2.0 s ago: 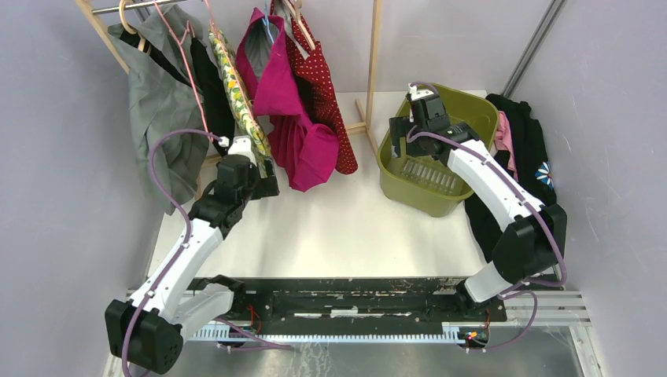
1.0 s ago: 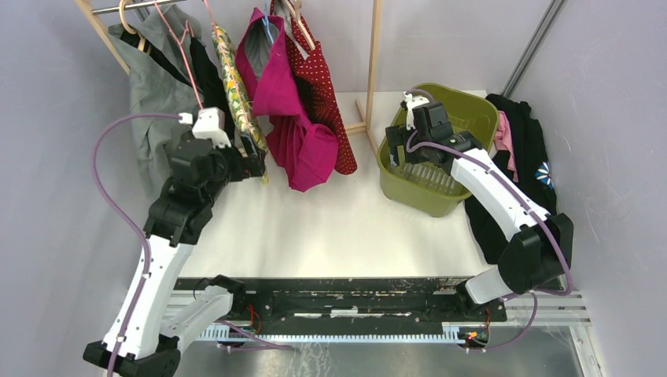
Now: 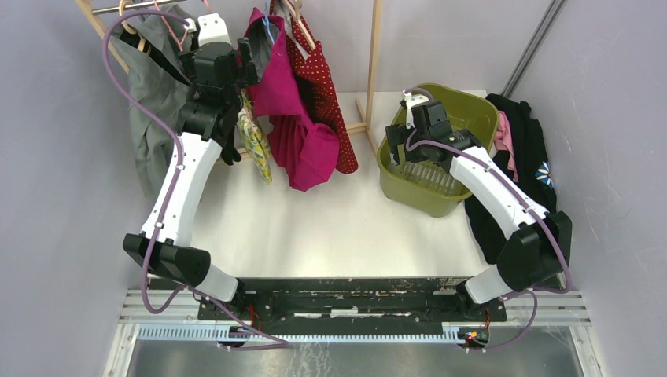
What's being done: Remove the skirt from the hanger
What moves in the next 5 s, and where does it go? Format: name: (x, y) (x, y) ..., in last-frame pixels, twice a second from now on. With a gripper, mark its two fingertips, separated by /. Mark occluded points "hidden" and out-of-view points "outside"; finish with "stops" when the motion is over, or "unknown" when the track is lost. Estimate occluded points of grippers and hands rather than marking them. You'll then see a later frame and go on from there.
yellow floral skirt: (241, 108) (239, 98) (237, 93) (237, 90) (232, 82) (235, 117) (243, 144) (241, 148) (244, 151) (248, 154) (276, 158)
pink wire hanger: (227, 71) (227, 64) (228, 59) (227, 56) (219, 54) (224, 86) (229, 113) (230, 116) (233, 118) (236, 119) (239, 119)
robot's left gripper: (205, 74)/(240, 65) (215, 73)/(236, 69) (234, 71)/(234, 71) (230, 69)/(230, 69) (223, 66)/(223, 66) (229, 103)/(229, 103) (235, 122)/(235, 122) (233, 125)/(233, 125) (239, 128)/(239, 128) (243, 128)/(243, 128) (244, 131)/(244, 131)
robot's right gripper: (392, 157)/(421, 151) (391, 157)/(419, 150) (391, 157)/(417, 151) (391, 161)/(416, 155) (390, 163)/(414, 158) (375, 164)/(399, 152) (301, 182)/(316, 155) (264, 215)/(274, 188) (242, 206)/(253, 178) (244, 188)/(244, 188) (328, 138)/(328, 138)

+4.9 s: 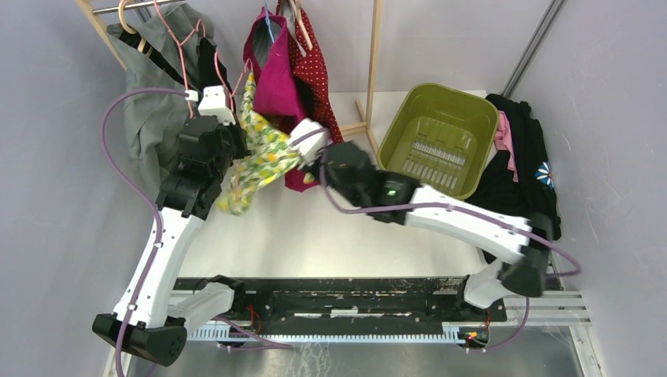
yellow floral skirt: (257, 156) (407, 173) (456, 144) (429, 131) (420, 135) (420, 141) stops
pink wire hanger: (239, 119) (239, 119) (237, 119) (238, 117) (235, 107) (227, 91) (223, 85) (224, 112) (206, 102) (221, 70) (214, 57)
magenta pleated skirt: (285, 106) (299, 100) (295, 100) (294, 106) (291, 107) (291, 104) (287, 100) (296, 105) stops
red polka-dot garment: (315, 93) (327, 71) (319, 67) (322, 80) stops
robot's left gripper: (243, 131)/(243, 131) (245, 127)/(245, 127) (242, 127)/(242, 127) (244, 126)/(244, 126) (240, 117)/(240, 117) (235, 99)/(235, 99) (229, 92)/(229, 92) (231, 126)/(231, 126) (215, 118)/(215, 118) (227, 85)/(227, 85) (217, 69)/(217, 69)
robot's right gripper: (311, 152)/(311, 152) (459, 65)/(459, 65) (479, 37)/(479, 37) (462, 49)/(462, 49) (450, 136)/(459, 137) (443, 109)/(474, 113) (443, 108)/(474, 111) (443, 113)/(474, 116) (439, 116)/(470, 119) stops

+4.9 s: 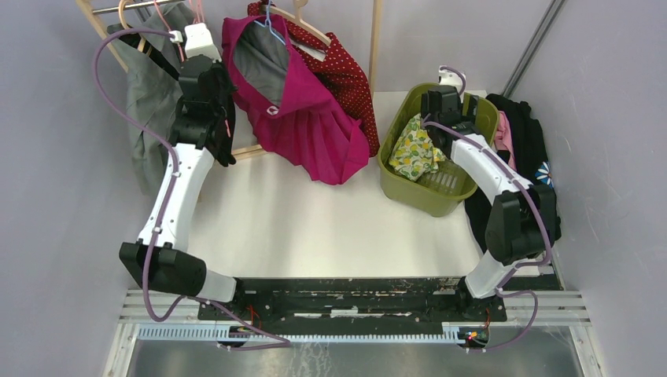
pink wire hanger: (214, 57) (215, 55) (216, 59) (212, 69) stops
robot's left gripper: (217, 69)/(217, 69) (218, 67)/(218, 67) (211, 77)/(219, 74) (200, 74)/(229, 68) (173, 76)/(206, 68) (187, 77)/(218, 71) (180, 72)/(210, 68) (173, 66)/(201, 62) (196, 77)/(197, 77) (195, 67)/(195, 67) (197, 76)/(197, 76)

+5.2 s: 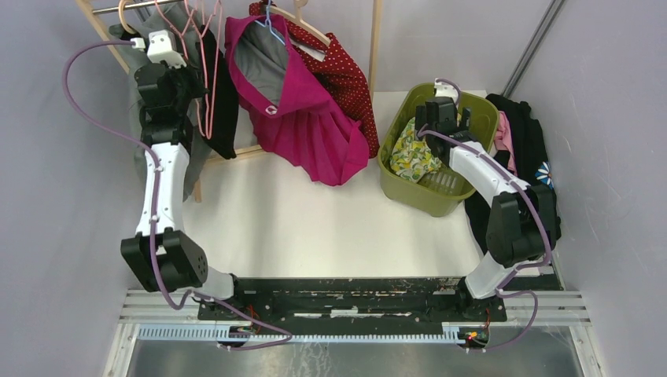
black skirt: (218, 94) (214, 72) (212, 75) (216, 95) (229, 126) (230, 131) (231, 133) (234, 136) (236, 140) (247, 148) (264, 158)
pink wire hanger: (211, 67) (213, 71) (217, 67) (211, 71) (218, 71) (218, 73) (220, 73) (225, 73) (229, 73) (228, 72) (237, 70)
pink wire hanger: (196, 67) (193, 52) (188, 62) (192, 77) (205, 106) (205, 110) (207, 111) (213, 114) (220, 116) (224, 121) (233, 128)
robot's left gripper: (198, 69)/(198, 69) (194, 54)/(194, 54) (190, 58)/(190, 58) (198, 77)/(198, 77) (213, 108)/(213, 108) (214, 113)/(214, 113) (215, 114)/(215, 114) (224, 117)/(224, 117) (228, 118)/(228, 118) (226, 121)/(226, 121) (240, 130)/(240, 130)
robot's right gripper: (426, 130)/(456, 132) (426, 132)/(455, 134) (423, 136)/(452, 138) (423, 136)/(452, 138) (421, 134)/(450, 135) (407, 125)/(439, 119) (305, 178)/(320, 150) (256, 196)/(268, 169) (232, 209)/(244, 184) (237, 194)/(237, 194) (299, 187)/(299, 187)

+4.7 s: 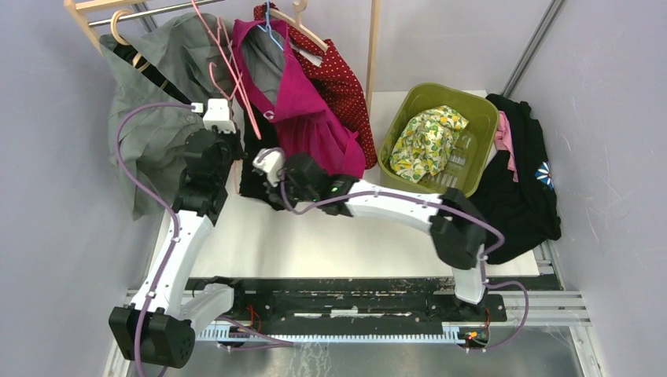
black skirt: (260, 156) (269, 159) (336, 143) (404, 127) (433, 126) (430, 142) stops
pink wire hanger: (232, 126) (233, 129) (232, 129) (231, 129) (228, 129) (225, 128) (215, 118) (202, 102) (194, 72) (194, 61) (192, 57)
red polka-dot garment: (325, 86) (327, 86) (324, 79) (322, 72) (322, 83) (318, 92) (319, 90) (322, 84) stops
robot's left gripper: (236, 130)/(236, 130) (238, 131)/(238, 131) (234, 132)/(234, 132) (229, 132)/(229, 132) (226, 133)/(226, 133) (223, 134)/(223, 134) (209, 130)/(209, 130) (199, 115)/(199, 115) (193, 91)/(193, 91) (193, 80)/(193, 80) (193, 77)/(193, 77)
robot's right gripper: (272, 195)/(272, 195) (325, 181)/(325, 181) (399, 105)/(399, 105) (472, 41)/(472, 41) (497, 43)/(497, 43) (457, 87)/(457, 87) (396, 124)/(419, 123) stops

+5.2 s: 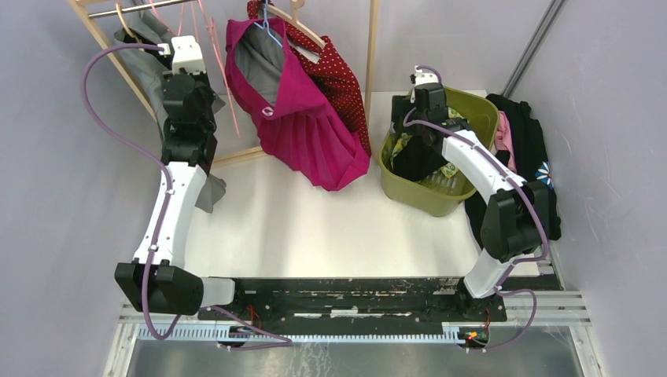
pink wire hanger: (191, 56) (204, 54) (203, 57) (202, 65) (204, 74) stops
robot's left gripper: (189, 73)/(189, 73) (203, 70)/(203, 70) (195, 73)/(201, 73) (180, 76)/(203, 73) (176, 81)/(200, 76) (239, 59)/(250, 57) (274, 62)/(284, 62) (279, 61)/(289, 61) (280, 62)/(289, 62) (277, 61)/(287, 61) (274, 60)/(284, 59)
robot's right gripper: (394, 123)/(420, 123) (394, 124)/(420, 123) (394, 125)/(420, 124) (393, 126)/(419, 125) (392, 127)/(418, 126) (391, 128)/(417, 126) (384, 134)/(410, 124) (384, 127)/(395, 121) (348, 134)/(356, 126) (329, 149)/(335, 142) (311, 168)/(316, 159)

